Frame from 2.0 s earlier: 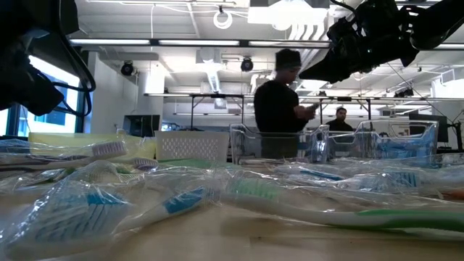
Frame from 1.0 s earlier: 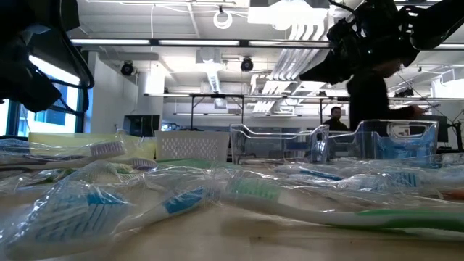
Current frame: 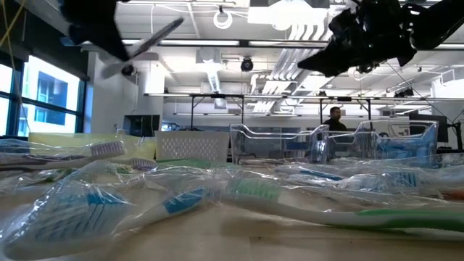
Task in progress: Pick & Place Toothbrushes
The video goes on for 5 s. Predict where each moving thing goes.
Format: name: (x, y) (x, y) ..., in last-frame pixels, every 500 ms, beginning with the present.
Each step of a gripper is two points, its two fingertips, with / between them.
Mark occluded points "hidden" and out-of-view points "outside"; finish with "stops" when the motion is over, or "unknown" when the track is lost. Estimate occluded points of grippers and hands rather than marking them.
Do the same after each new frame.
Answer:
wrapped purple and white toothbrush: (143, 47) (198, 31) (228, 29) (241, 31) (242, 31) (242, 32) (242, 32) (242, 32) (243, 33) (244, 38) (248, 55)
robot's left gripper: (129, 60)/(129, 60) (191, 47)/(191, 46) (227, 46)/(228, 46) (239, 49)/(239, 49) (240, 48)/(240, 47) (239, 49)/(239, 49) (239, 48)/(239, 48) (239, 48)/(239, 48) (239, 49)/(240, 47) (239, 49)/(240, 47) (235, 57)/(235, 57)
robot's right gripper: (298, 64)/(298, 64) (298, 30)/(298, 30) (294, 15)/(294, 16) (286, 13)/(282, 21) (255, 17)/(252, 25) (243, 17)/(240, 25) (242, 17)/(240, 24) (241, 19)/(241, 19) (241, 18)/(241, 19) (242, 24)/(242, 24) (244, 42)/(244, 43)

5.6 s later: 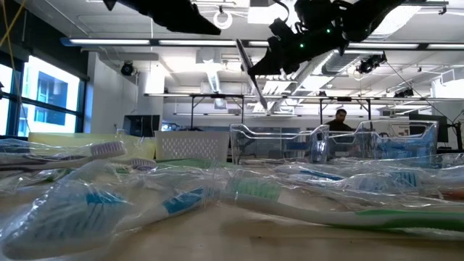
wrapped purple and white toothbrush: (252, 75) (264, 88) (272, 96) (276, 131) (279, 144) (276, 159) stops
robot's left gripper: (220, 33)/(218, 32) (216, 44)/(215, 44) (209, 51)/(207, 51) stops
robot's right gripper: (249, 73)/(249, 73) (263, 89)/(263, 89) (269, 96)/(269, 96) (273, 135)/(273, 135) (276, 141)/(278, 141) (272, 121)/(275, 120) (263, 87)/(265, 88) (260, 82)/(262, 83) (255, 77)/(257, 78) (252, 70)/(252, 72) (246, 56)/(247, 59)

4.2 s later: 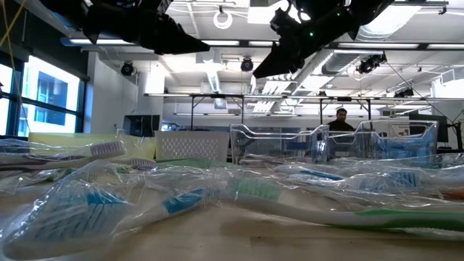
robot's left gripper: (210, 48)/(208, 48) (209, 49)/(208, 49) (209, 49)/(208, 48) (209, 50)/(208, 49) (210, 50)/(208, 49) (210, 50)/(208, 48) (184, 55)/(179, 50) (128, 59)/(124, 50) (63, 94)/(66, 92) (54, 121)/(58, 121) (53, 127)/(56, 129)
robot's right gripper: (254, 74)/(255, 76) (251, 67)/(251, 70) (242, 47)/(243, 50) (241, 44)/(242, 47) (262, 30)/(262, 32) (294, 31)/(293, 33) (295, 35)/(294, 37) (295, 45)/(294, 47) (297, 55)/(296, 56) (299, 61)/(298, 63) (299, 61)/(298, 62)

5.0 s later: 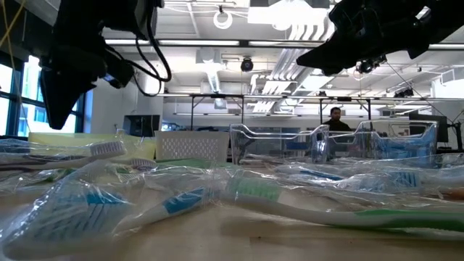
wrapped purple and white toothbrush: hidden hidden hidden hidden hidden (77, 156) (144, 106) (206, 50) (239, 23) (249, 18) (249, 18)
robot's left gripper: (53, 127)/(56, 129) (56, 129)/(58, 132) (44, 160)/(48, 160) (52, 177)/(57, 178) (52, 178)/(56, 179) (68, 159)/(69, 159) (142, 110)/(142, 109) (219, 43)/(219, 42) (245, 19)/(245, 19) (253, 16)/(253, 15) (253, 16)/(253, 15)
robot's right gripper: (299, 61)/(298, 62) (299, 61)/(298, 62) (299, 61)/(298, 62) (299, 61)/(298, 62) (299, 61)/(298, 62) (299, 60)/(298, 62) (299, 60)/(298, 62) (293, 31)/(293, 33) outside outside/(262, 3) outside/(250, 3)

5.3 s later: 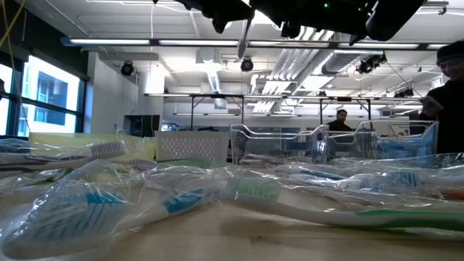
wrapped purple and white toothbrush: (249, 19) (250, 20) (250, 23) (252, 31) (260, 46) (273, 63) (279, 83) (278, 105) (277, 127) (278, 131) (279, 136)
robot's left gripper: (253, 16)/(253, 15) (254, 21)/(253, 16) (255, 21)/(253, 13) (251, 28)/(248, 22) (227, 14)/(224, 11) (211, 29)/(209, 25) (213, 23)/(211, 18) (212, 26)/(210, 22) (210, 32)/(208, 28) stops
robot's right gripper: outside outside (250, 5)/(250, 5) (249, 14)/(249, 15) (256, 35)/(256, 36) (267, 56)/(268, 56) (272, 70)/(273, 70) (258, 98)/(259, 97) (268, 124)/(269, 124) (273, 133)/(273, 133) (272, 135)/(272, 135)

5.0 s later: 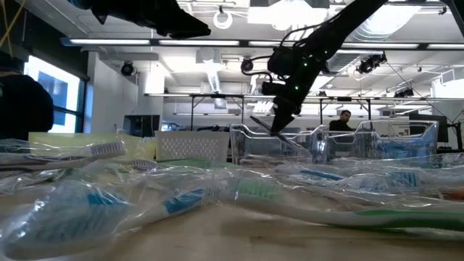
wrapped purple and white toothbrush: (279, 136) (279, 143) (278, 150) (278, 157) stops
robot's left gripper: (210, 32)/(208, 28) (210, 32)/(208, 28) (211, 31)/(207, 28) (209, 35)/(206, 32) (209, 37)/(205, 34) (208, 39)/(205, 33) (209, 41)/(206, 36) (209, 41)/(206, 37) (209, 40)/(206, 37) (209, 40)/(205, 38) (206, 49)/(201, 46)
robot's right gripper: (272, 135)/(272, 135) (268, 133)/(270, 131) (268, 82)/(268, 82) (282, 70)/(282, 70) (291, 53)/(291, 53) (298, 46)/(298, 46) (297, 52)/(297, 52) (318, 66)/(318, 66) (416, 131)/(416, 131) outside outside

